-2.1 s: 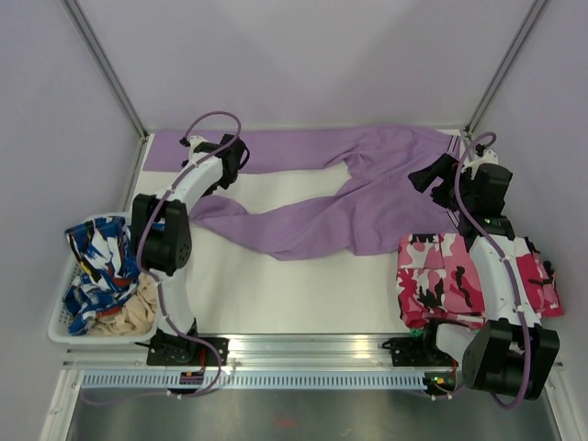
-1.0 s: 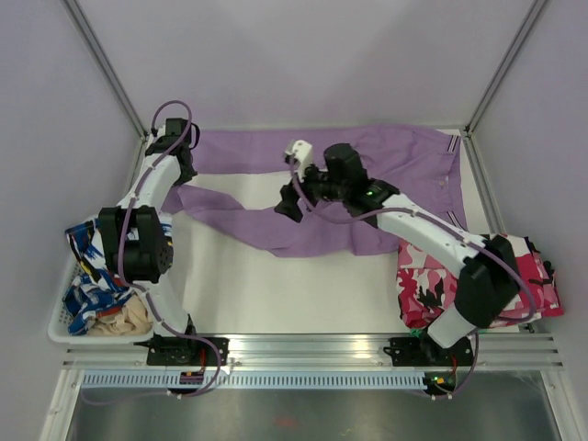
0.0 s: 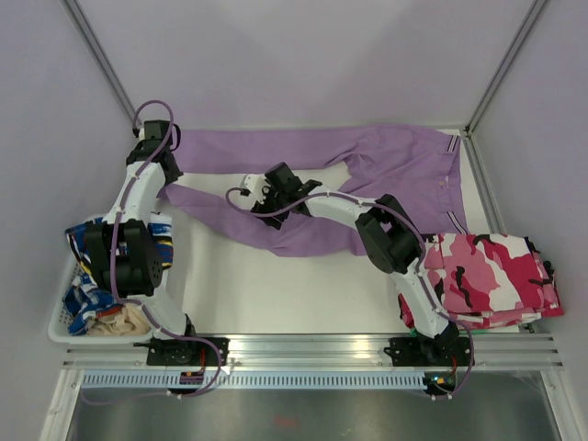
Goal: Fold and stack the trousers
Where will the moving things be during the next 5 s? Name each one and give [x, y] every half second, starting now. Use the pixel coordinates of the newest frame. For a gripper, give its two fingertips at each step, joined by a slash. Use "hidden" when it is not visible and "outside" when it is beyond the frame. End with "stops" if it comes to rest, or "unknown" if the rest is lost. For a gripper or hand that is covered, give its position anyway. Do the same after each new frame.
robot's left gripper: [166, 182]/[166, 182] [166, 183]/[166, 183] [156, 174]/[156, 174] [134, 163]/[134, 163] [152, 183]/[152, 183] [135, 168]/[165, 170] [156, 194]/[181, 177] [157, 204]/[170, 181] [154, 199]/[161, 183] [143, 180]/[143, 180] [152, 187]/[163, 175]
robot's right gripper: [268, 224]/[275, 206] [276, 209]/[278, 205] [282, 216]/[282, 216] [276, 176]/[276, 176] [273, 184]/[273, 184] [266, 179]/[286, 164] [287, 182]/[310, 171] [297, 200]/[320, 190] stops

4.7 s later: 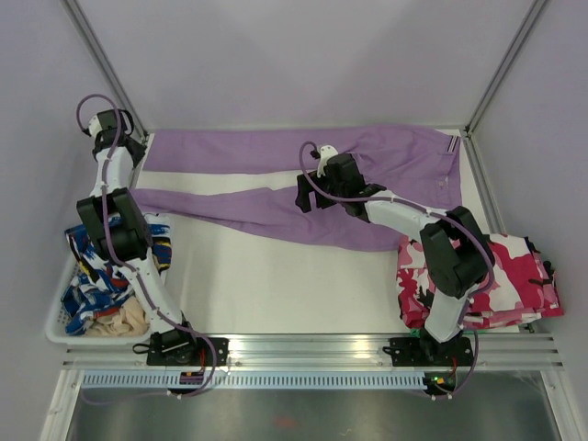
robot's left gripper: [140, 159]/[140, 159] [142, 195]/[159, 175] [143, 206]/[154, 185] [146, 202]/[146, 202] [140, 182]/[140, 182] [143, 205]/[155, 180] [155, 203]/[155, 203] [135, 173]/[135, 173] [143, 178]/[147, 176] [134, 186]/[159, 170] [155, 195]/[174, 184]
robot's right gripper: [296, 203]/[320, 194] [297, 201]/[320, 192] [298, 205]/[321, 197] [299, 205]/[322, 197] [298, 205]/[322, 197] [296, 205]/[320, 197] [297, 204]/[320, 196] [296, 205]/[319, 197] [296, 204]/[319, 196] [297, 205]/[320, 198] [313, 195]/[339, 192]

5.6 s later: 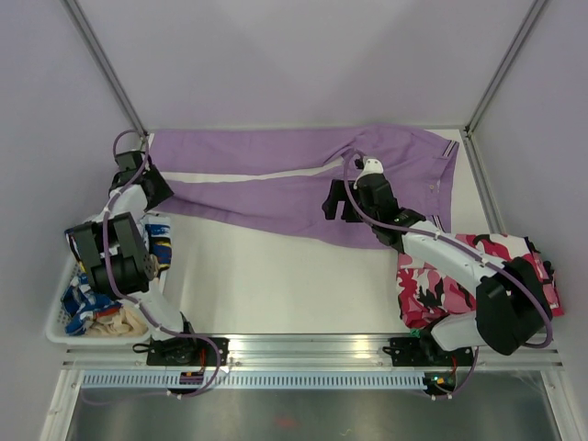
robot's left gripper: [156, 205]/[169, 196] [149, 204]/[153, 201] [163, 201]/[164, 200] [173, 207]/[178, 202] [165, 211]/[177, 197] [153, 218]/[168, 207] [150, 218]/[167, 208] [168, 166]/[189, 158] [182, 176]/[203, 169] [183, 180]/[204, 173] [177, 181]/[204, 171]
robot's right gripper: [323, 206]/[350, 207] [322, 205]/[349, 205] [320, 209]/[347, 209] [318, 212]/[345, 212] [317, 210]/[343, 210] [318, 209]/[345, 209] [353, 202]/[380, 209] [394, 194]/[417, 208] [400, 210]/[423, 224] [427, 213]/[449, 228] [433, 159]/[457, 174]

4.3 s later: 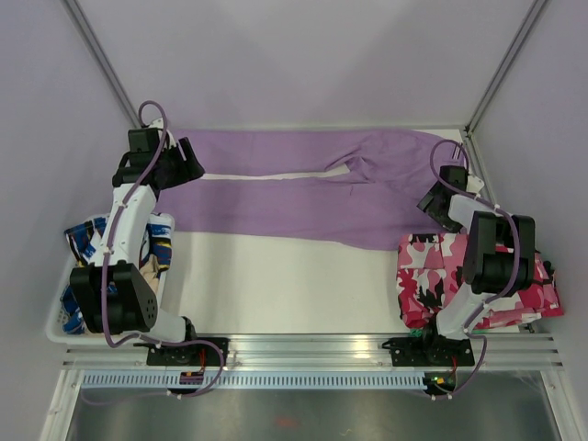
robot's left gripper: [182, 178]/[203, 171] [181, 181]/[203, 173] [168, 169]/[197, 159] [171, 197]/[200, 186] [179, 172]/[205, 159] [183, 161]/[206, 146] [187, 151]/[209, 138] [175, 147]/[197, 135] [170, 148]/[192, 134] [163, 170]/[174, 149] [171, 166]/[175, 158]
robot's right gripper: [427, 212]/[448, 228] [425, 197]/[448, 212] [446, 136]/[467, 143] [421, 149]/[444, 156] [412, 152]/[437, 162] [411, 156]/[434, 171] [430, 139]/[455, 155] [436, 151]/[459, 165] [441, 167]/[457, 174] [436, 162]/[454, 171] [366, 134]/[385, 140]

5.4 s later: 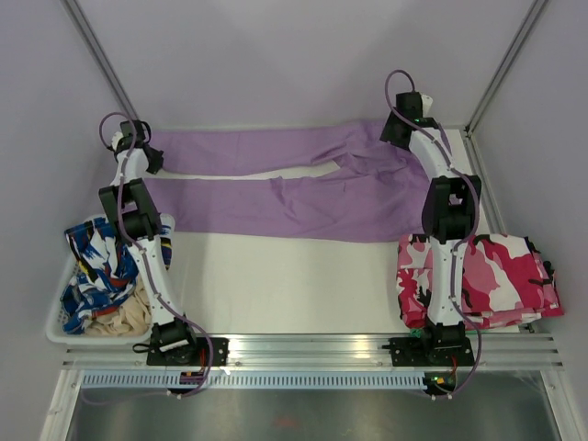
robot's left gripper: [161, 167]/[161, 167] [156, 168]/[161, 159] [169, 124]/[188, 112] [187, 115]/[208, 105] [207, 126]/[229, 115] [174, 147]/[193, 128] [160, 191]/[171, 169] [160, 217]/[166, 197] [168, 220]/[171, 200] [155, 221]/[162, 203] [151, 224]/[159, 207]
robot's right gripper: [389, 140]/[409, 148] [432, 126]/[453, 136] [388, 135]/[405, 141] [412, 173]/[427, 180] [435, 179]/[449, 187] [427, 166]/[445, 177] [431, 133]/[453, 145] [429, 148]/[451, 162] [437, 156]/[458, 173] [445, 167]/[465, 187] [450, 176]/[468, 198]

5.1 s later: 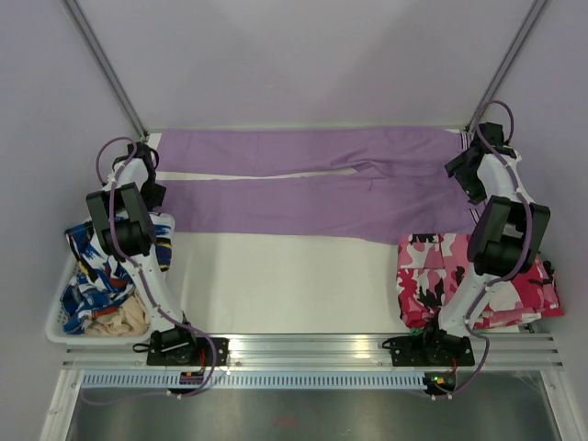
purple trousers: [321, 183] [321, 182] [323, 180] [323, 180] [323, 179] [323, 179] [324, 178] [326, 171] [325, 156] [320, 152] [320, 152]
robot's left gripper: [152, 221]/[159, 207] [157, 209]/[157, 209] [153, 194]/[153, 194] [153, 192]/[153, 192] [151, 189]/[151, 189] [151, 188]/[151, 188] [151, 188]/[151, 188] [148, 171]/[148, 171] [135, 139]/[135, 139] [142, 140]/[142, 140] [135, 137]/[135, 137]
robot's right gripper: [452, 178]/[469, 200] [464, 199]/[479, 223] [465, 226]/[480, 249] [461, 230]/[474, 246] [464, 211]/[477, 228] [465, 211]/[479, 228] [462, 230]/[468, 238] [475, 210]/[475, 210] [485, 155]/[485, 155] [465, 129]/[465, 129] [466, 129]/[466, 129]

